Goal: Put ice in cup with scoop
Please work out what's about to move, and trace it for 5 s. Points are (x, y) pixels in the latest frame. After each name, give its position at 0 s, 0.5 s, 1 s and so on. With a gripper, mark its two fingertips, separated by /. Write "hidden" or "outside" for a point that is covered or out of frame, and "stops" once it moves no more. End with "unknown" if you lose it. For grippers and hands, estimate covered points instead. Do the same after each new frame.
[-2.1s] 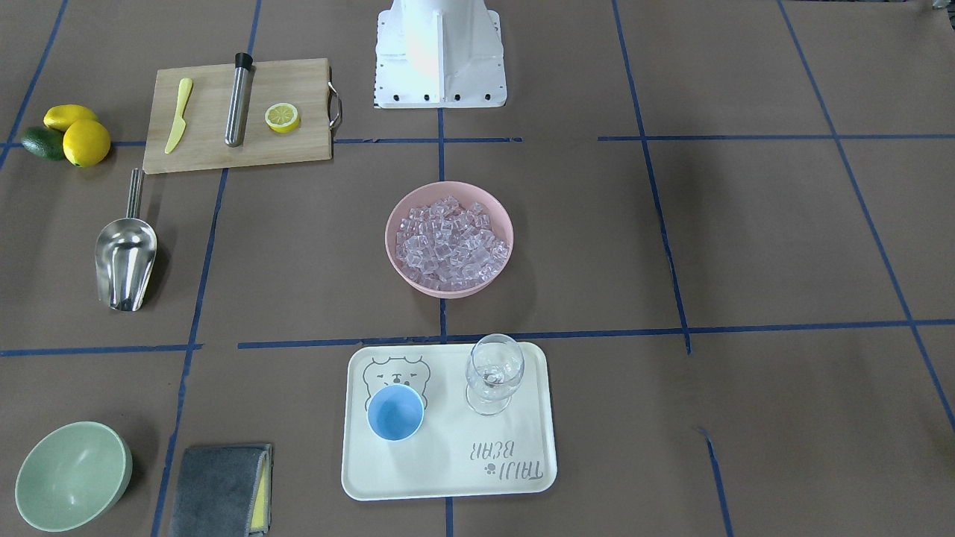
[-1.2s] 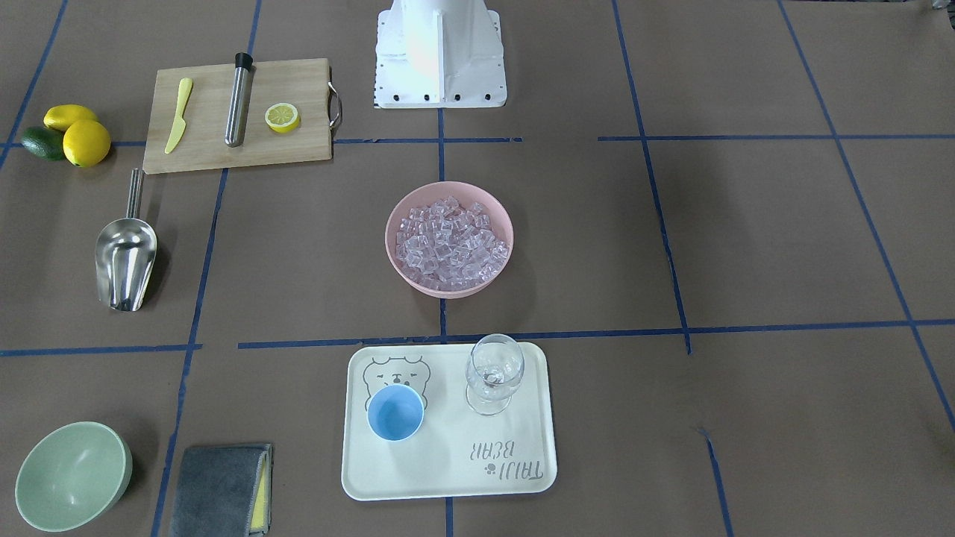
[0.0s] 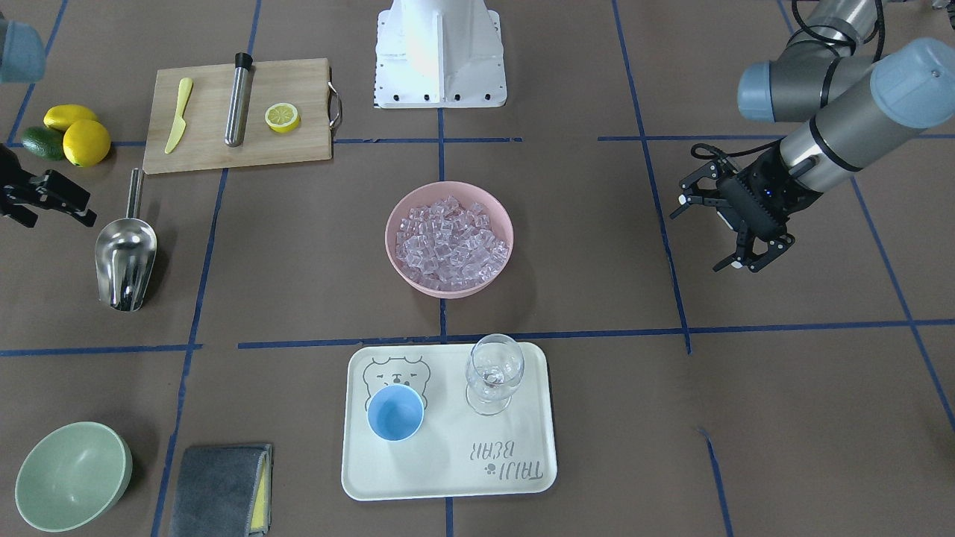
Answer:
metal scoop: (127, 252) (127, 252) (127, 252) (127, 252) (127, 252) (123, 250) (117, 246) (112, 242) (129, 245) (168, 244) (211, 233)
robot's left gripper: (715, 266)/(677, 218) (698, 264)/(661, 216) (695, 265)/(659, 217) (693, 264)/(657, 217) (693, 264)/(657, 216) (693, 263)/(657, 215) (690, 259)/(654, 211) (685, 258)/(649, 209) (675, 260)/(640, 210) (635, 260)/(605, 210) (586, 264)/(566, 214)
robot's right gripper: (93, 222)/(38, 224) (142, 195)/(88, 197) (160, 195)/(109, 198) (159, 198)/(118, 200) (152, 200)/(128, 201) (148, 197)/(136, 198) (144, 186)/(131, 188) (132, 186)/(118, 190) (123, 197)/(108, 202) (131, 202)/(117, 210) (153, 196)/(142, 206)

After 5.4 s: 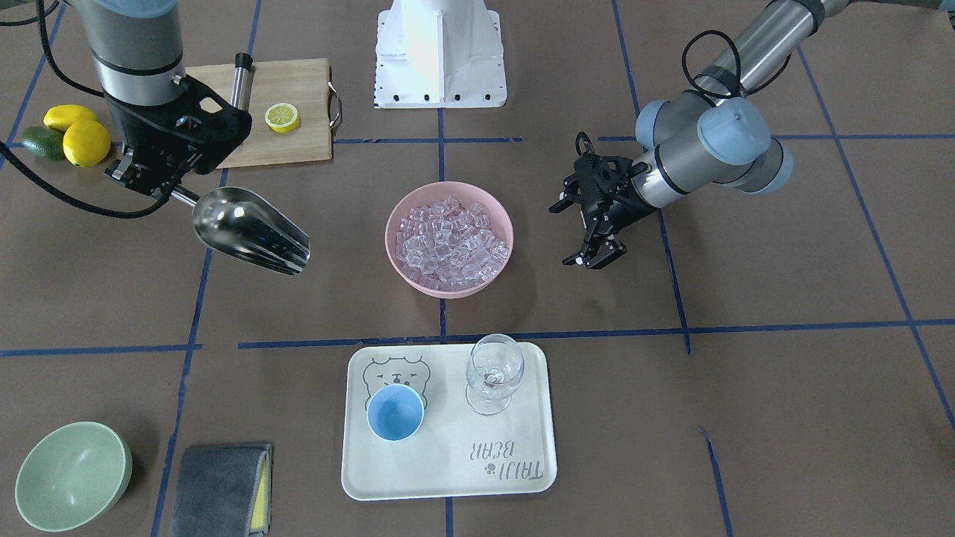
metal scoop: (243, 225) (277, 223) (311, 222) (334, 215) (345, 207) (354, 201) (362, 196) (370, 198) (380, 201) (389, 210) (394, 218)
robot's left gripper: (568, 262)/(555, 214) (554, 262)/(545, 215) (532, 262)/(522, 216) (520, 260)/(509, 214) stops
robot's right gripper: (173, 190)/(163, 199) (204, 185)/(195, 196) (240, 184)/(233, 195) (261, 178)/(255, 189) (282, 171)/(276, 182) (302, 166)/(297, 176) (302, 154)/(298, 165) (314, 157)/(311, 168) (325, 161)/(322, 171) (335, 173)/(332, 183) (338, 189)/(336, 199)

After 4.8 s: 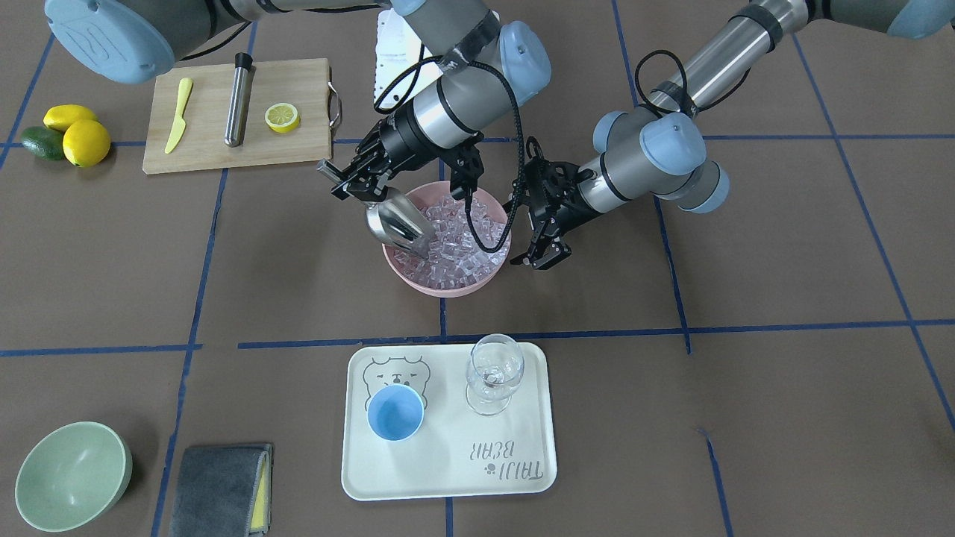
metal scoop: (395, 218) (391, 220) (386, 221) (388, 221) (396, 220) (404, 218) (407, 220) (408, 223) (408, 225) (378, 240) (347, 254)
portion of clear ice cubes: (437, 240) (434, 238) (431, 237) (432, 234) (436, 231) (439, 227) (440, 228) (439, 229) (438, 230) (399, 246) (361, 263)
robot's left gripper: (514, 262)/(503, 214) (514, 261)/(503, 214) (514, 262)/(503, 214) (514, 262)/(503, 215) (515, 263)/(504, 216) (515, 263)/(504, 216) (516, 264)/(505, 217) (518, 265)/(506, 218) (524, 268)/(511, 221) (551, 274)/(534, 227) (609, 293)/(583, 246)
robot's right gripper: (339, 184)/(336, 194) (326, 192)/(324, 202) (318, 199)/(315, 208) (327, 211)/(325, 220) (339, 213)/(337, 222) (343, 208)/(341, 217) (349, 210)/(347, 220) (346, 217)/(344, 227) (338, 223)/(335, 233) (315, 226)/(310, 238) (287, 234)/(280, 246)

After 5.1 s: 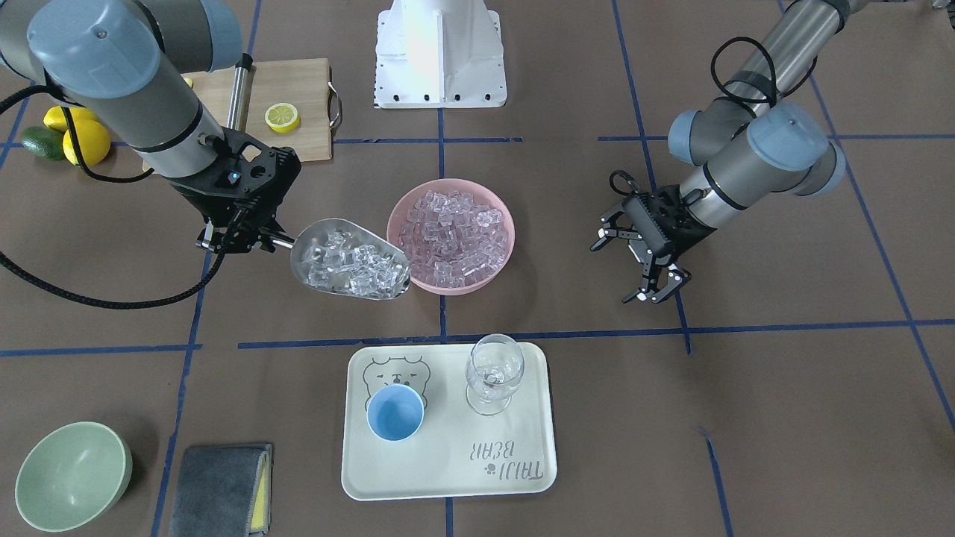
metal scoop: (342, 257) (324, 286) (319, 311) (315, 336) (327, 341) (348, 338) (351, 339) (351, 340) (351, 342) (284, 337) (216, 333)
portion of clear ice cubes: (354, 265) (335, 295) (327, 321) (321, 346) (336, 353) (359, 352) (370, 364) (378, 381) (397, 413) stops
robot's left gripper: (624, 298)/(596, 252) (740, 309)/(698, 263) (874, 298)/(816, 256) (942, 274)/(880, 245) outside/(900, 242) stops
robot's right gripper: (280, 236)/(272, 248) (264, 249)/(255, 260) (273, 271)/(262, 281) (273, 284)/(261, 294) (285, 282)/(273, 291) (304, 261)/(291, 269) (315, 258)/(302, 265) (310, 252)/(296, 259) (315, 253)/(301, 260) (310, 256)/(295, 263) (232, 256)/(215, 262)

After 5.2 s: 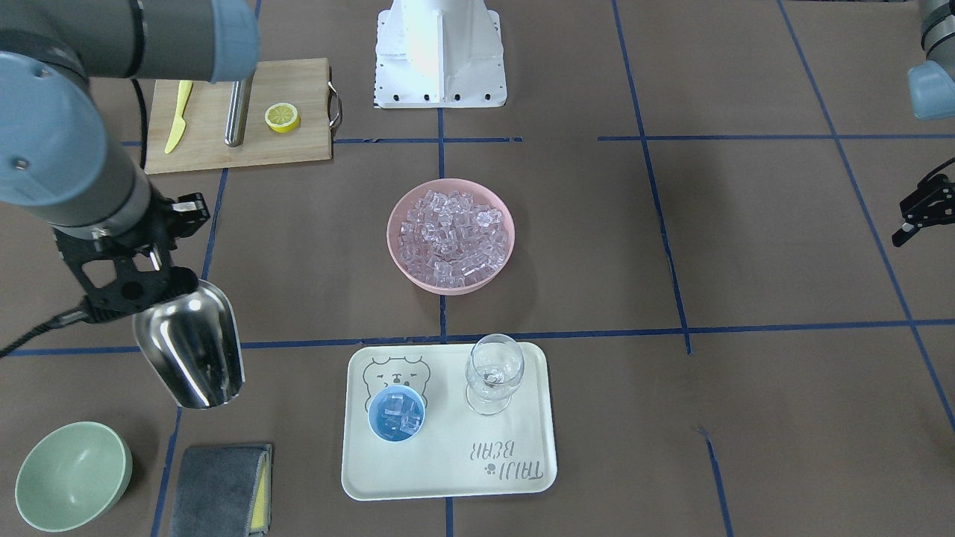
metal scoop: (185, 331) (90, 277) (88, 260) (97, 247) (108, 241) (122, 245) (131, 247) stops
robot's left gripper: outside/(898, 243) outside/(897, 245) outside/(898, 244) outside/(898, 244) outside/(899, 245) outside/(898, 245) outside/(898, 245) outside/(899, 244) outside/(901, 237) outside outside
robot's right gripper: (172, 243)/(154, 248) (99, 194)/(81, 196) (82, 166)/(66, 165) (109, 182)/(95, 181) (133, 183)/(120, 182) (147, 189)/(134, 188) (158, 189)/(125, 188) (155, 188)/(97, 188) (58, 203)/outside outside outside

